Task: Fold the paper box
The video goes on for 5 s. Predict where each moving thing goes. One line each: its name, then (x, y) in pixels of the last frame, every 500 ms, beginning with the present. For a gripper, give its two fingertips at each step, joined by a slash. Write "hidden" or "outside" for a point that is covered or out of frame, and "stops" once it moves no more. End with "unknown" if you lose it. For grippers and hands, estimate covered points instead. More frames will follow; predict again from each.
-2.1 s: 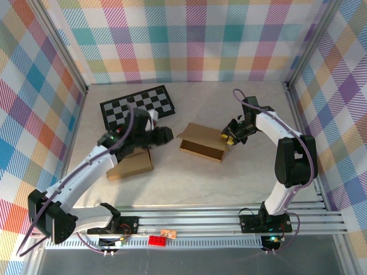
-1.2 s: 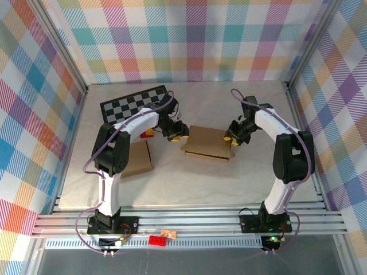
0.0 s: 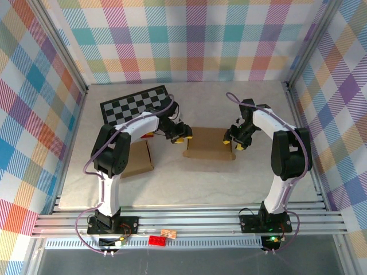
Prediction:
robot's left gripper: (184, 141)/(191, 138) (185, 145)/(190, 143) (187, 145)/(189, 143) (188, 144)/(188, 144) (183, 145)/(183, 145) (182, 145)/(184, 144) (179, 127)/(186, 125) (161, 101)/(181, 109) (176, 138)/(184, 154) (179, 141)/(183, 161) (186, 142)/(189, 159)
robot's right gripper: (226, 143)/(235, 148) (225, 144)/(233, 148) (224, 144)/(230, 147) (224, 139)/(233, 145) (220, 130)/(229, 138) (216, 135)/(221, 142) (215, 136)/(219, 143) (217, 137)/(219, 145) (218, 137)/(221, 146) (218, 141)/(221, 150) (217, 143)/(220, 152)

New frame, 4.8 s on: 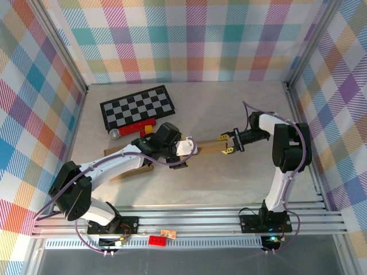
brown cardboard box: (205, 148) (206, 149) (208, 146) (207, 144) stops
robot's left gripper: (183, 142)/(187, 161) (190, 141)/(192, 153) (191, 136)/(195, 148) (191, 135)/(195, 146) stops
robot's right gripper: (218, 142)/(221, 150) (218, 146)/(220, 156) (220, 141)/(224, 155) (243, 124)/(251, 134) (231, 130)/(242, 130) (226, 134)/(237, 133) (225, 138)/(235, 136) (226, 136)/(237, 135) (228, 133)/(235, 132) (230, 133)/(234, 132) (231, 132)/(232, 132)

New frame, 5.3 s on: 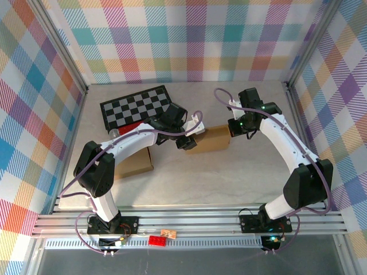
brown cardboard box: (208, 140) (206, 139) (205, 138) (204, 137) (202, 137) (201, 136) stops
robot's left gripper: (191, 134)/(195, 143) (191, 135)/(194, 143) (189, 128)/(196, 139) (186, 129)/(193, 140) (187, 130)/(192, 140) (186, 130)/(192, 140) (185, 126)/(192, 136) (173, 117)/(183, 124) (170, 124)/(177, 128) (173, 126)/(178, 130) (175, 128)/(177, 129)

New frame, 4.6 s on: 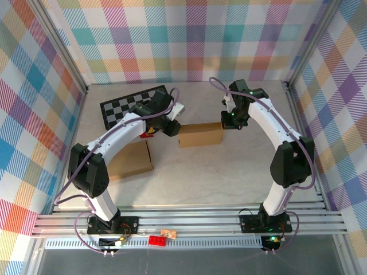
robot's right gripper: (225, 128)/(225, 128) (225, 128)/(225, 128) (225, 128)/(225, 128) (225, 128)/(225, 128) (225, 127)/(225, 127) (224, 124)/(225, 124) (223, 123)/(224, 123) (223, 122)/(223, 122) (223, 123)/(223, 123) (222, 123)/(224, 123) (230, 110)/(238, 117)

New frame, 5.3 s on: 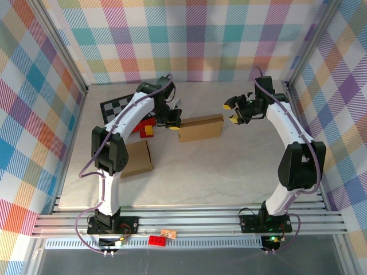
brown cardboard box: (201, 128) (201, 128) (200, 128) (200, 128) (199, 128) (200, 128) (200, 128) (201, 129) (202, 133) (204, 137) (205, 141)
robot's left gripper: (178, 129)/(178, 129) (178, 128)/(178, 128) (177, 129)/(180, 128) (173, 126)/(179, 124) (172, 122)/(177, 119) (174, 126)/(178, 124) (175, 126)/(178, 125) (176, 128)/(179, 127) (179, 131)/(182, 131) (182, 149)/(186, 148) (180, 148)/(186, 148)
robot's right gripper: (225, 108)/(230, 117) (223, 113)/(227, 123) (222, 117)/(226, 125) (221, 119)/(226, 126) (221, 119)/(226, 126) (221, 119)/(226, 126) (221, 119)/(226, 126) (218, 113)/(224, 128) (214, 117)/(218, 131) (218, 135)/(224, 149) (224, 142)/(234, 153)

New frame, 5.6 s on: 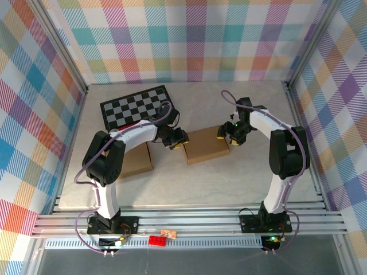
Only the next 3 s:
robot's left gripper: (180, 146)/(187, 142) (186, 142)/(192, 139) (142, 110)/(159, 102) (99, 140)/(120, 134) (106, 141)/(125, 135) (111, 138)/(130, 134) (113, 137)/(132, 133)
robot's right gripper: (219, 138)/(230, 143) (224, 139)/(235, 144) (251, 115)/(271, 124) (252, 139)/(273, 143) (242, 134)/(261, 134) (245, 133)/(264, 134) (246, 131)/(265, 132)

